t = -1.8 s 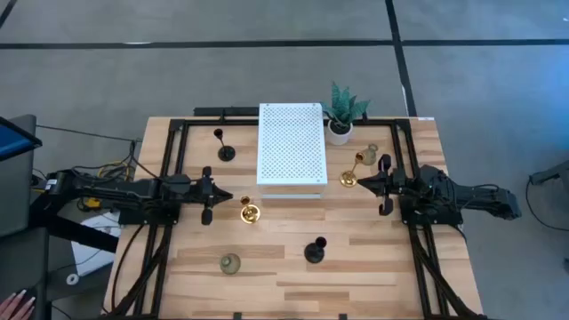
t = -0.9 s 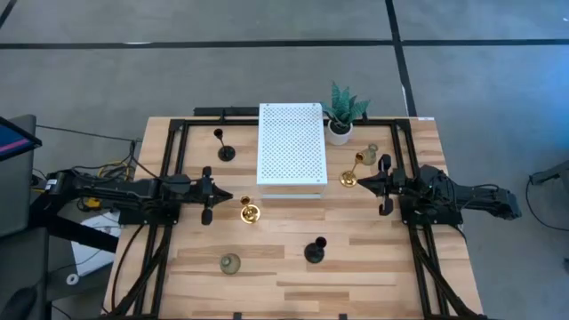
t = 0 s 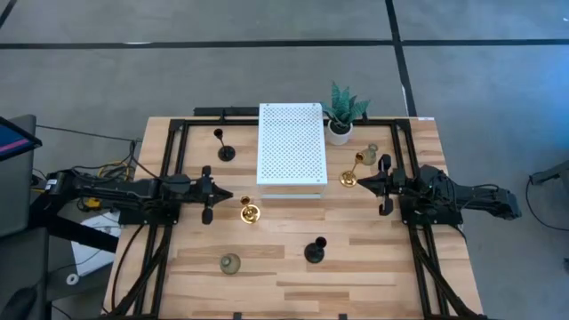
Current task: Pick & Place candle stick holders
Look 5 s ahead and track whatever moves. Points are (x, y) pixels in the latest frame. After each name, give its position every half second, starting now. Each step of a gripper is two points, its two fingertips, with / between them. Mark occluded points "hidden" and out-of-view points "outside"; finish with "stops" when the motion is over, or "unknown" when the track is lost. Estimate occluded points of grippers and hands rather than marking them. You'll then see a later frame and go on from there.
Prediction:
robot's left gripper: (234, 194)/(234, 196) (235, 193)/(235, 195) (236, 189)/(236, 190) (236, 188)/(236, 189) (234, 183)/(234, 183) (237, 176)/(237, 176) (219, 158)/(219, 158) (211, 151)/(211, 151) (218, 164)/(218, 164) (220, 152)/(220, 152) (221, 146)/(221, 146)
robot's right gripper: (357, 181)/(357, 181) (357, 181)/(357, 181) (358, 181)/(358, 181) (358, 180)/(358, 180) (364, 172)/(364, 172) (374, 163)/(374, 163) (368, 158)/(368, 158) (367, 151)/(367, 151) (365, 147)/(365, 147) (360, 145)/(360, 145) (360, 141)/(360, 141)

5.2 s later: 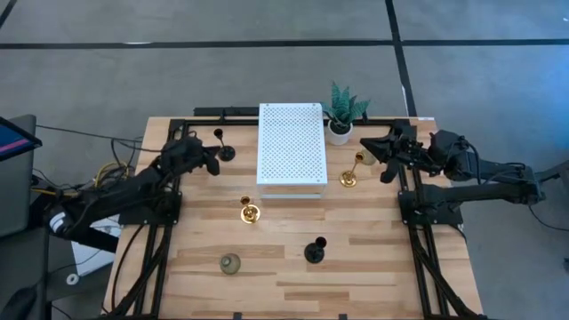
black candlestick holder: (225, 147) (225, 147) (224, 146) (224, 146) (223, 145) (230, 141) (234, 134) (230, 111) (259, 100) (278, 100) (280, 103)
robot's left gripper: (223, 147)/(223, 147) (224, 142)/(230, 146) (221, 139)/(230, 145) (218, 130)/(227, 135) (223, 132)/(227, 134) (227, 134)/(228, 134) (238, 125)/(239, 125) (229, 99)/(230, 100) (260, 87)/(261, 88) (281, 87)/(282, 88) (285, 92)/(286, 93)

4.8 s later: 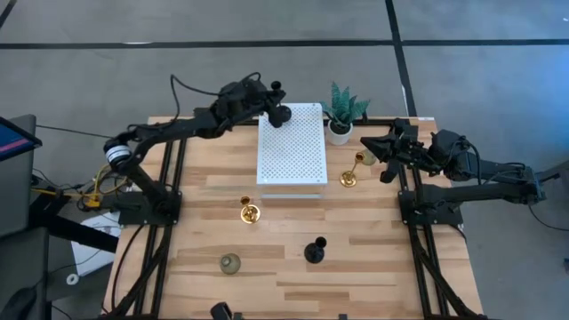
robot's left gripper: (284, 91)/(285, 92) (285, 93)/(286, 94) (284, 92)/(287, 95) (281, 88)/(289, 96) (267, 98)/(274, 107) (260, 113)/(263, 118) (260, 140)/(260, 140) (231, 150)/(231, 150) (237, 167)/(237, 167) (239, 177)/(239, 177) (239, 173)/(239, 173)

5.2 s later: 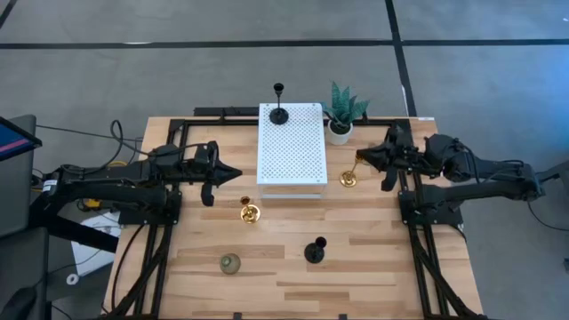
tall black candlestick holder: (316, 251) (316, 251) (316, 251) (316, 251) (316, 251) (316, 251) (315, 251) (311, 251) (308, 236) (306, 209) (304, 182)
robot's right gripper: (355, 153)/(355, 153) (344, 188)/(344, 188) (351, 226)/(351, 226) (342, 246)/(342, 246) (335, 253)/(335, 253) (321, 250)/(322, 246) (313, 253)/(315, 242) (312, 248)/(312, 247) (308, 237)/(308, 237) (303, 209)/(303, 209) (302, 172)/(302, 172)

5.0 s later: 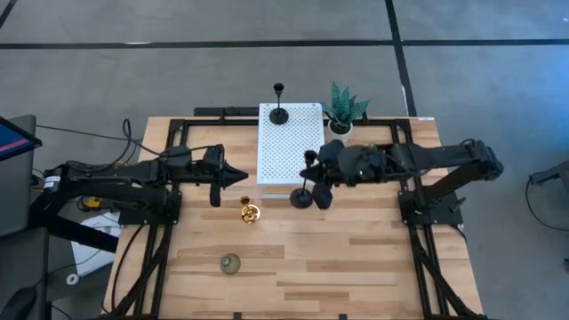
tall black candlestick holder: (304, 182) (306, 146) (306, 119) (303, 107) (301, 101) (303, 98) (303, 100) stops
robot's right gripper: (302, 172)/(302, 172) (305, 136)/(305, 136) (309, 105)/(309, 105) (302, 95)/(302, 95) (297, 93)/(297, 93) (299, 91)/(299, 91) (297, 94)/(298, 94) (297, 96)/(299, 93) (301, 94)/(304, 89) (308, 113)/(315, 101) (319, 137)/(321, 130)

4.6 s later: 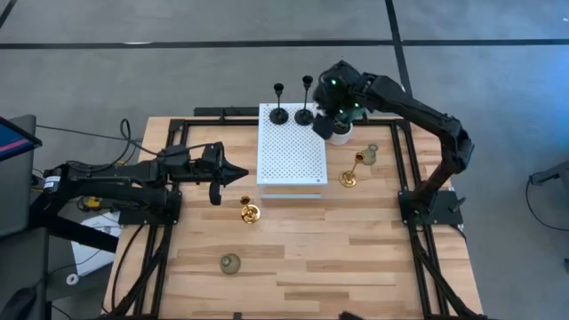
robot's right gripper: (311, 122)/(317, 110) (327, 138)/(329, 134) (351, 148)/(351, 147) (359, 171)/(359, 171) (364, 179)/(364, 179) (359, 187)/(359, 187) (361, 187)/(361, 187) (352, 179)/(358, 175) (346, 170)/(358, 163) (349, 162)/(357, 158) (349, 162)/(350, 162)

